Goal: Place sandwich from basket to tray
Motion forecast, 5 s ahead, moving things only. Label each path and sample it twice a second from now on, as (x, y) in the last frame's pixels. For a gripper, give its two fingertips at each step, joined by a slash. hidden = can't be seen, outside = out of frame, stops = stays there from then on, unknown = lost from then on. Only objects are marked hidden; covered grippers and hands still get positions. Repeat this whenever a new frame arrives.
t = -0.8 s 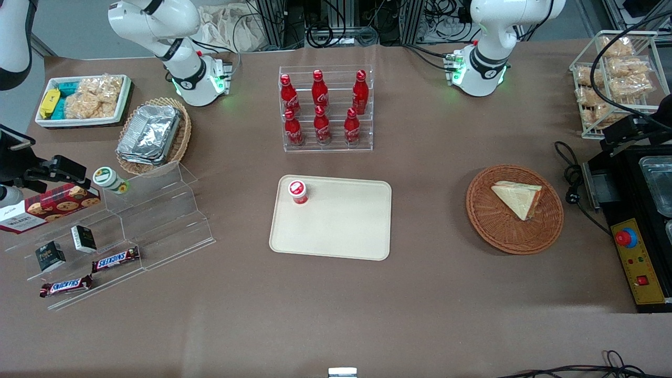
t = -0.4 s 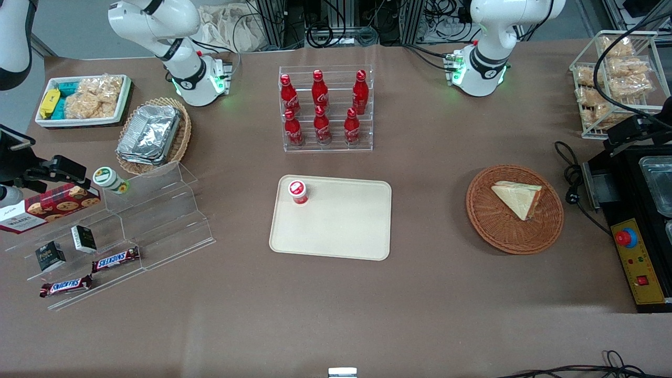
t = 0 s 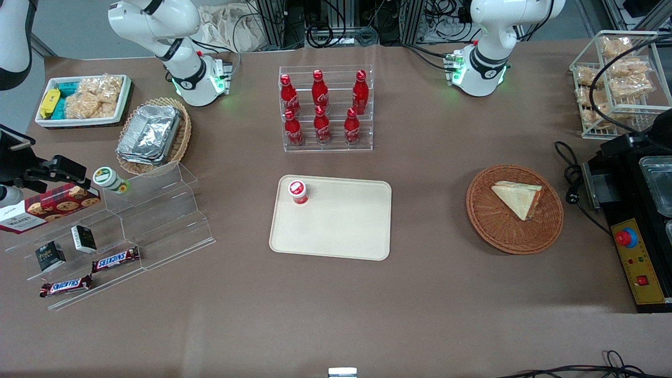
triangular wrapped sandwich: (519, 197) (519, 197) (519, 197) (519, 197) (519, 197) (520, 199) (532, 199) (534, 170) (491, 149) (432, 145) hidden
gripper: (601, 164)/(639, 157) (573, 195)/(601, 183) (543, 206)/(567, 193) (530, 211)/(551, 197) (525, 211)/(544, 199) (530, 210)/(536, 206) (545, 214)/(550, 211) (557, 178)/(564, 176) (496, 145)/(505, 142) (423, 147)/(432, 146) (393, 187)/(401, 187)

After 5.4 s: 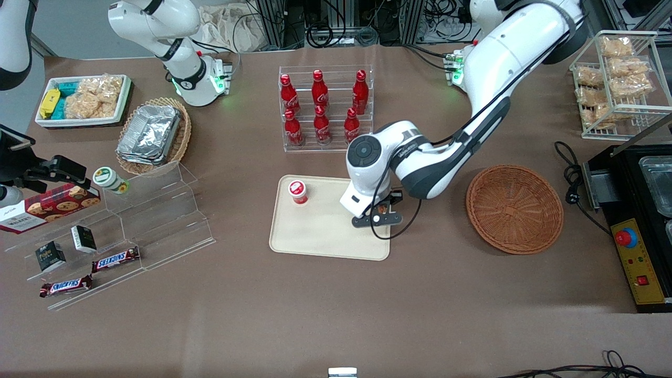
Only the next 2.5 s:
gripper: (378, 211)/(385, 210) (369, 223)/(382, 221) (369, 226)/(400, 215) (439, 217)/(472, 197) (518, 201)/(557, 186) (585, 177)/(628, 170)

